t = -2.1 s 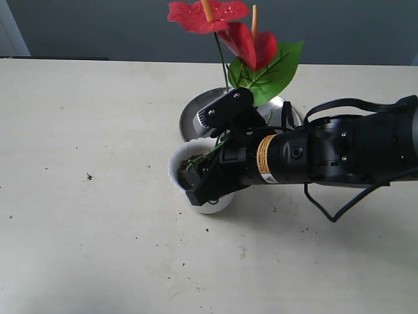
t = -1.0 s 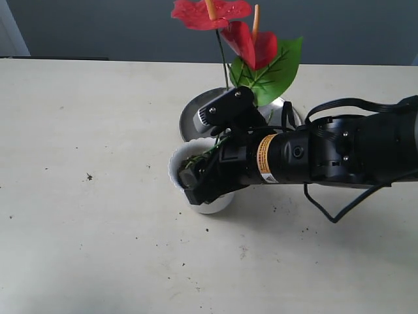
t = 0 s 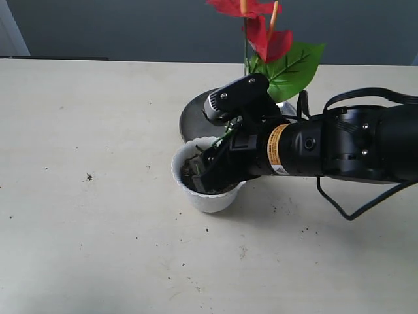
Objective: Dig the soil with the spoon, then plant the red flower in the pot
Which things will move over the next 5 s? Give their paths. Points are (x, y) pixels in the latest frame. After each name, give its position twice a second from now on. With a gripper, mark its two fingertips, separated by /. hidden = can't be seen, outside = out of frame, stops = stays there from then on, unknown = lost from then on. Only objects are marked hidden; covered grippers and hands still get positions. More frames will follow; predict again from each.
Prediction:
red flower with green leaf and stems: (261, 88) (259, 90) (258, 92) (260, 92) (259, 92) (238, 88) (245, 90) (253, 92) (266, 95) (265, 96) (269, 97)
robot's right gripper: (195, 165)/(227, 144) (195, 164)/(228, 145) (194, 176)/(227, 154) (195, 175)/(228, 153) (198, 174)/(232, 153) (183, 173)/(217, 152) (178, 178)/(228, 145) (190, 168)/(243, 135) (198, 176)/(252, 144) (199, 167)/(254, 135) (210, 167)/(268, 137)

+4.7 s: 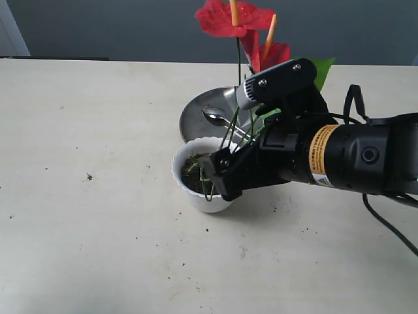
red flower with green leaf and stems: (263, 96) (273, 97) (275, 97) (278, 96) stops
robot's right gripper: (202, 165)/(259, 134) (215, 165)/(273, 134) (214, 165)/(273, 134) (221, 178)/(279, 151) (233, 171)/(294, 149) (260, 204)/(324, 182) (334, 217)/(403, 189) outside outside outside outside

